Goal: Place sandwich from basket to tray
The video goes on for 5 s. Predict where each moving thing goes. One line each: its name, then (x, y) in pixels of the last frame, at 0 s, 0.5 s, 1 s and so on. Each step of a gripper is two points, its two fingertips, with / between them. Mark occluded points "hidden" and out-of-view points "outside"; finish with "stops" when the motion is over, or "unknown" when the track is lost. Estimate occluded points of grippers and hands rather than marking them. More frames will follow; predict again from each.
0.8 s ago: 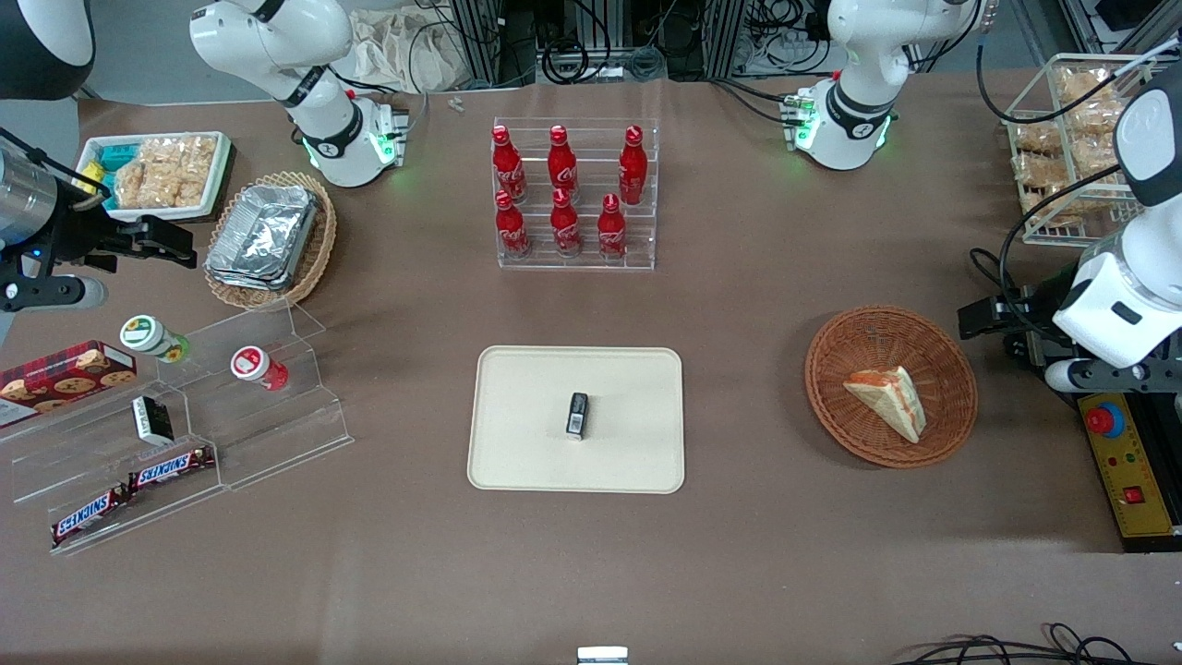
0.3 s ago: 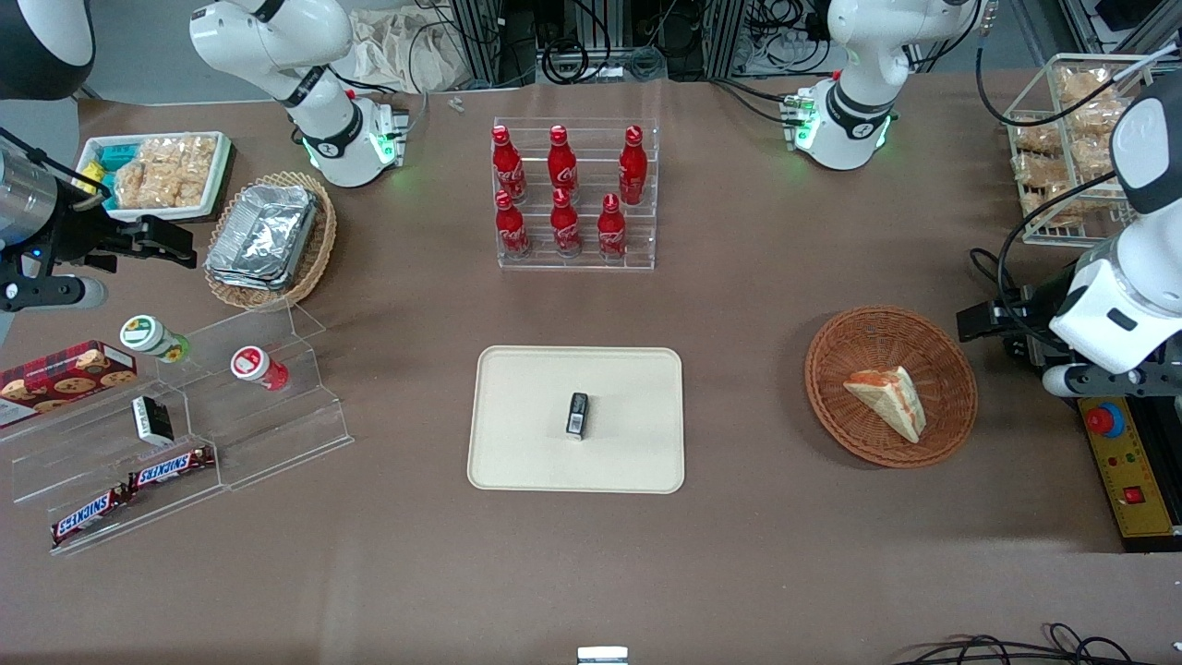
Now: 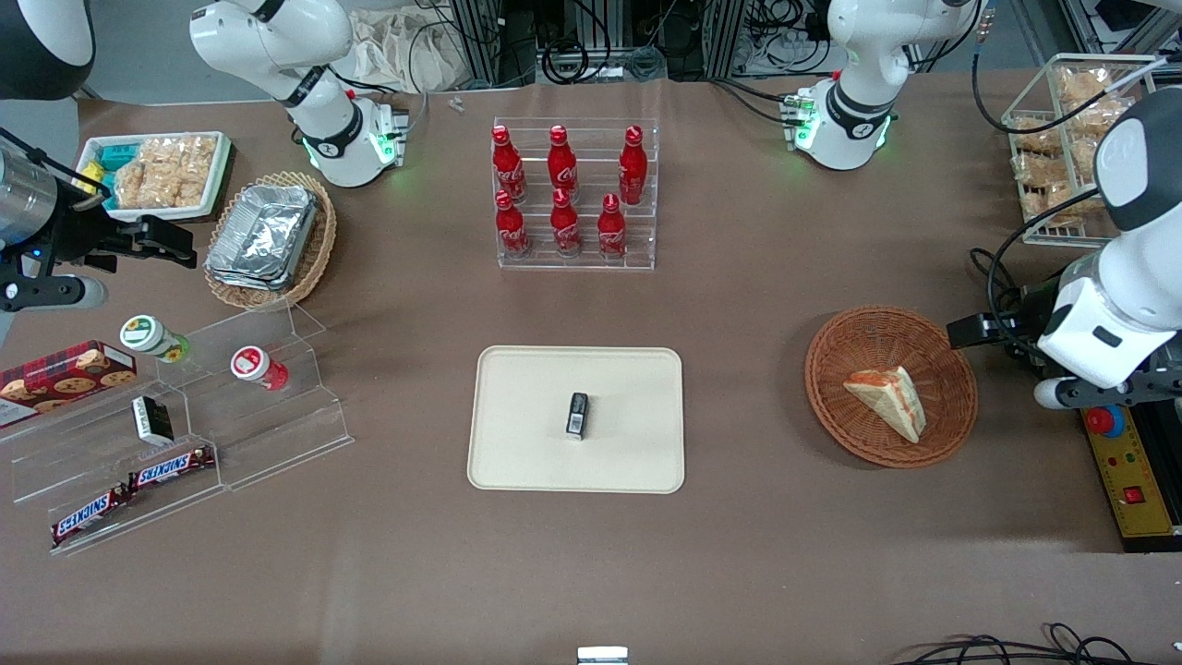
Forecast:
triangular sandwich: (890, 399) (890, 399) (890, 399) (890, 399) (892, 401) (895, 404) (899, 406) (947, 391) (916, 379) (744, 409) (659, 434)
gripper: (955, 355)/(1024, 348) (933, 384)/(989, 360) (916, 407)/(961, 373) (899, 420)/(936, 381) (884, 413)/(917, 376) (880, 407)/(903, 380) (896, 406)/(906, 395) (962, 391)/(970, 383) (906, 370)/(918, 363) (741, 395)/(753, 393) (652, 414)/(662, 414)

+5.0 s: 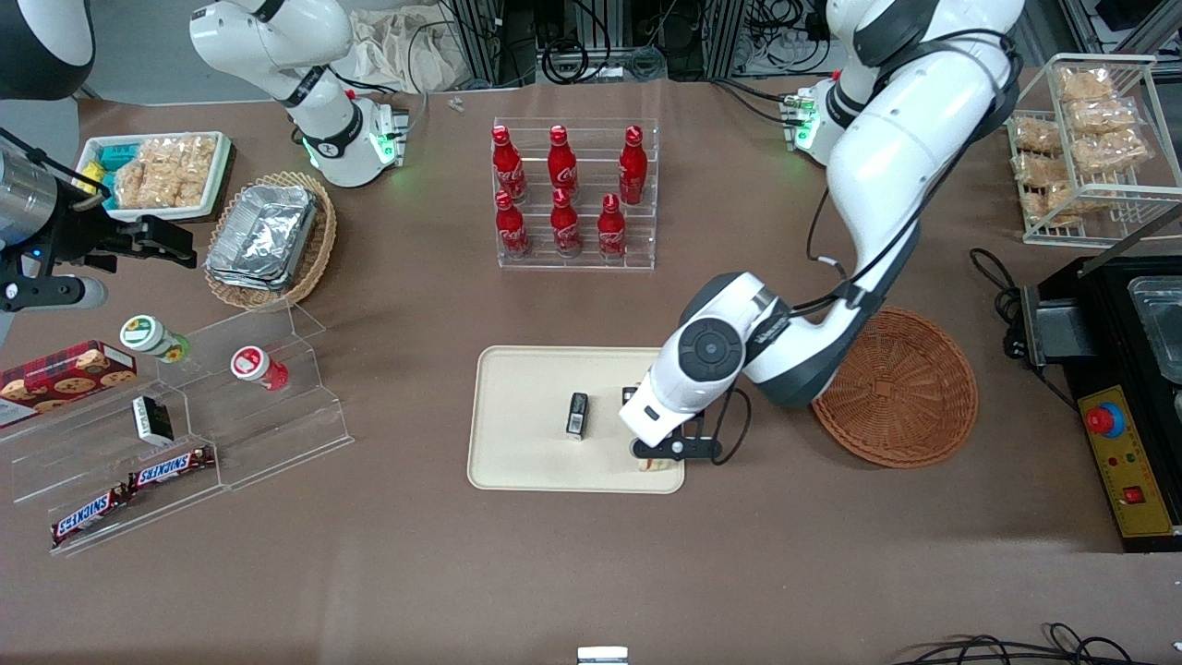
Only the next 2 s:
gripper: (650, 415)/(660, 415) (642, 423)/(658, 423) (644, 434)/(698, 432) (799, 405)/(866, 393) (950, 321)/(1021, 320)

